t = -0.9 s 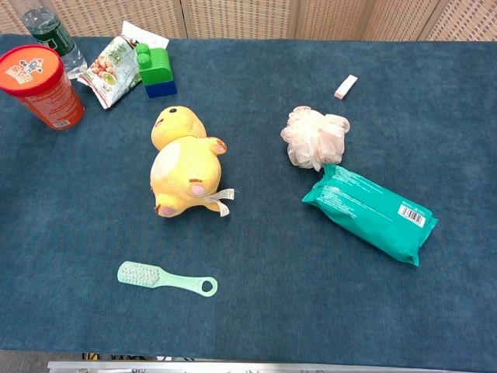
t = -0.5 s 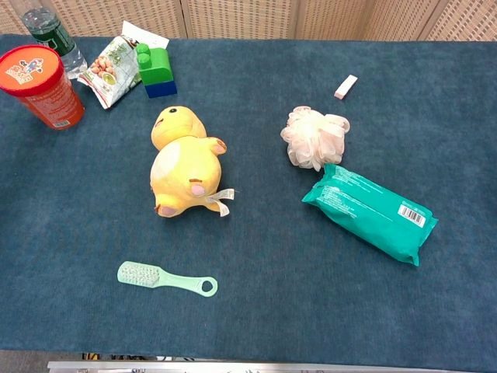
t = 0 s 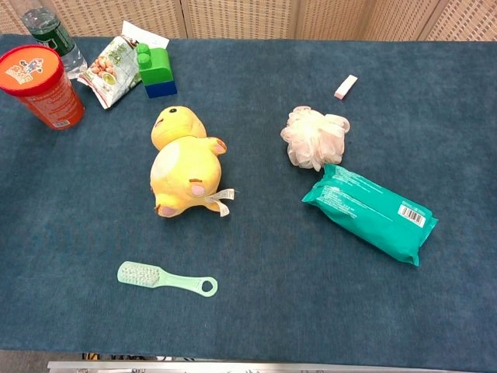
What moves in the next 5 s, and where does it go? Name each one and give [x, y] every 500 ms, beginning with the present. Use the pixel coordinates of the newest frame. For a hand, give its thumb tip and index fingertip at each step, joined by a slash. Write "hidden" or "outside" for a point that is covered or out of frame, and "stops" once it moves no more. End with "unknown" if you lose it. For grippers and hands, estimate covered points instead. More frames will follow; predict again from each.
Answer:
robot hand: outside [34, 162]/[37, 60] [116, 171]/[139, 81] [158, 184]/[192, 117] [184, 194]/[214, 126] [192, 211]/[223, 144] [182, 210]/[213, 138] [189, 208]/[219, 138] [165, 210]/[196, 137] [136, 188]/[162, 141] [152, 208]/[160, 175]

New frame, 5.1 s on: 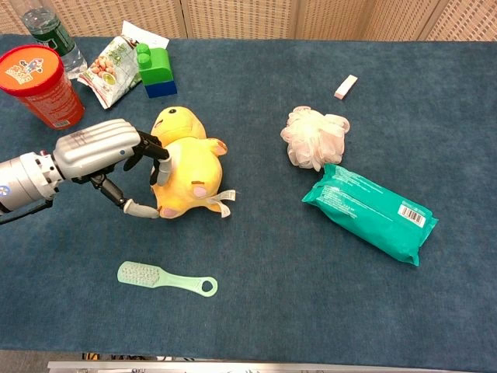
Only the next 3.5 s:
robot hand: [158, 214]/[162, 183] [166, 193]/[178, 158] [143, 201]/[146, 170] [165, 218]/[169, 187] [161, 178]/[161, 148] [96, 147]/[100, 110] outside outside

